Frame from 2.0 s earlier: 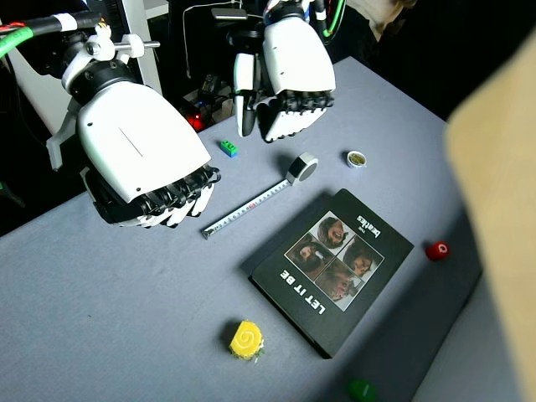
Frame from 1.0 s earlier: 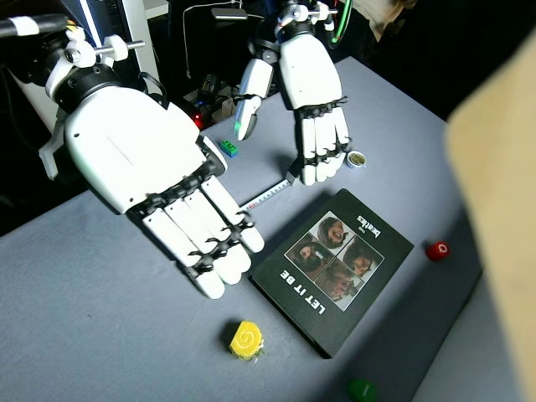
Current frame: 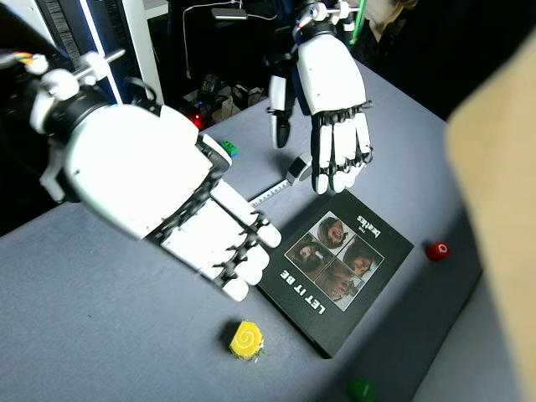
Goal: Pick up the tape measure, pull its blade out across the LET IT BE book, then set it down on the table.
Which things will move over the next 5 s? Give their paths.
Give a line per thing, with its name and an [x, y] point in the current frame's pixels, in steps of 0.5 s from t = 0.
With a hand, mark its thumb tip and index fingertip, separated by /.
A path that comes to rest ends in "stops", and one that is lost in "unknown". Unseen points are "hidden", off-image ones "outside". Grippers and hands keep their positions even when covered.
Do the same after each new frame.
left robot hand: [226, 166]/[276, 241] [216, 184]/[264, 261] [211, 188]/[262, 262] [214, 182]/[268, 250] [218, 176]/[273, 238] [215, 169]/[272, 226] [214, 164]/[272, 216] [219, 162]/[280, 214] [224, 164]/[283, 213] [227, 166]/[281, 209] [230, 167]/[278, 204]
right robot hand: [279, 145]/[321, 190] [301, 136]/[320, 188] [294, 136]/[301, 184] [297, 141]/[312, 189] [299, 147]/[324, 193] [303, 144]/[324, 187] [311, 147]/[335, 185] [312, 149]/[344, 179] [308, 148]/[340, 174] [302, 147]/[333, 173] [296, 147]/[325, 172]

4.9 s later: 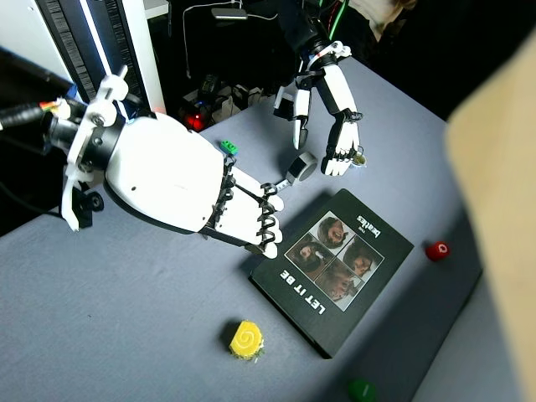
silver and black tape measure: [265, 195] [265, 195] [265, 195] [265, 195] [265, 195] [265, 195] [265, 195] [268, 198] [272, 202] [296, 205] [321, 207]
left robot hand: [229, 168]/[279, 206] [230, 165]/[275, 198] [233, 162]/[276, 187] [238, 154]/[284, 178] [242, 156]/[302, 187] [236, 148]/[299, 199] [234, 146]/[289, 203] [238, 146]/[291, 203] [243, 146]/[297, 203] [262, 162]/[315, 212] [281, 178]/[332, 220]
right robot hand: [298, 147]/[327, 172] [290, 147]/[317, 172] [283, 149]/[308, 174] [290, 155]/[317, 179] [293, 155]/[319, 179] [296, 153]/[322, 177] [292, 155]/[317, 179] [293, 157]/[314, 177] [296, 157]/[312, 175] [318, 157]/[337, 174] [340, 157]/[363, 174]

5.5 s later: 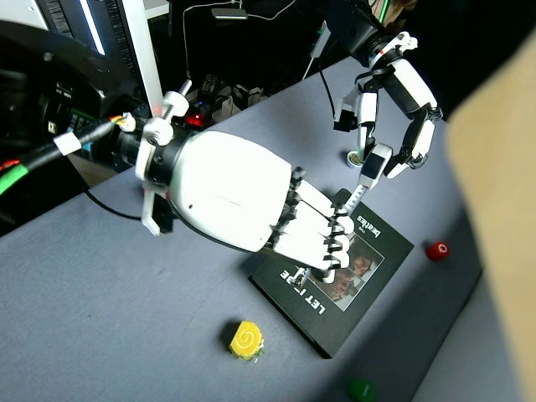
left robot hand: [300, 193]/[350, 228] [312, 199]/[352, 221] [324, 204]/[354, 214] [332, 211]/[359, 219] [335, 228]/[367, 240] [322, 236]/[351, 250] [316, 239]/[342, 252] [313, 242]/[338, 255] [310, 248]/[336, 262] [311, 250]/[338, 267] [312, 251]/[338, 270]

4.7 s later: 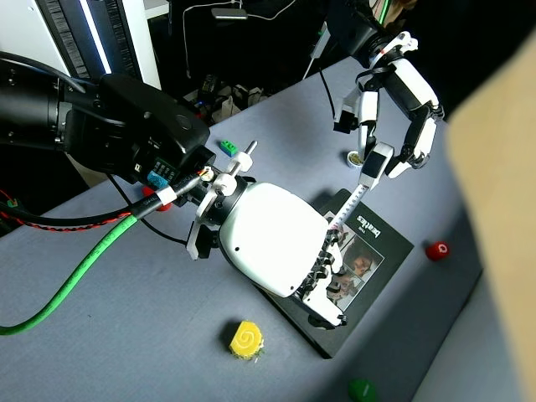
silver and black tape measure: [346, 209] [346, 209] [346, 209] [346, 209] [346, 209] [346, 209] [345, 209] [345, 209] [329, 212] [321, 218] [313, 221]
left robot hand: [312, 250]/[338, 269] [312, 251]/[338, 271] [313, 255]/[341, 278] [313, 255]/[339, 277] [312, 256]/[337, 276] [312, 257]/[335, 276] [312, 259]/[331, 276] [313, 260]/[331, 277] [293, 260]/[309, 280] [264, 272]/[282, 296] [244, 278]/[264, 305]

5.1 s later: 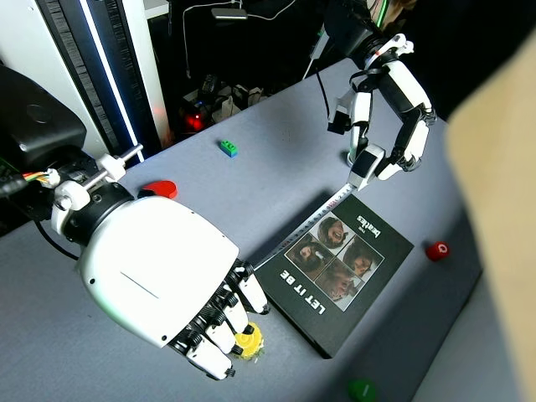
silver and black tape measure: [312, 221] [304, 227] [300, 230] [295, 234] [292, 236] [298, 238] [308, 239] [320, 241] [332, 248] [342, 248] [358, 247]
left robot hand: [240, 280]/[260, 307] [223, 293]/[246, 323] [211, 301]/[234, 332] [199, 309]/[222, 341] [190, 315]/[214, 348] [195, 296]/[238, 346] [218, 249]/[279, 327] [249, 178]/[315, 258] [249, 136]/[329, 186] [239, 136]/[332, 173] [236, 139]/[335, 192]
right robot hand: [354, 159]/[380, 176] [354, 159]/[380, 176] [354, 159]/[381, 176] [354, 159]/[381, 175] [355, 159]/[381, 175] [357, 158]/[383, 175] [362, 157]/[387, 176] [372, 159]/[397, 180] [384, 165]/[408, 187] [391, 170]/[413, 193] [400, 169]/[422, 190]

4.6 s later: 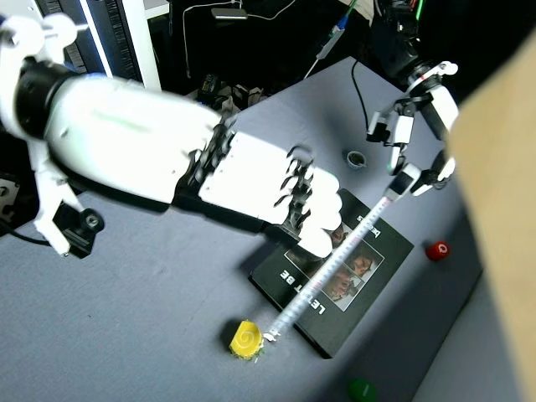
silver and black tape measure: [346, 249] [361, 247] [368, 246] [364, 244] [360, 243] [362, 243] [361, 244] [348, 249] [334, 224] [311, 206] [280, 200]
left robot hand: [231, 138]/[335, 184] [237, 139]/[335, 193] [234, 134]/[331, 189] [224, 128]/[316, 183] [206, 133]/[284, 188] [193, 137]/[265, 195] [188, 137]/[258, 191] [183, 135]/[252, 188] [183, 134]/[253, 185] stops
right robot hand: [393, 170]/[415, 193] [402, 169]/[424, 190] [404, 169]/[427, 189] [398, 170]/[420, 190] [394, 171]/[417, 190] [394, 172]/[416, 189] [394, 172]/[416, 190] [393, 170]/[416, 192] [384, 148]/[405, 170] [370, 133]/[389, 156] [348, 131]/[363, 155]

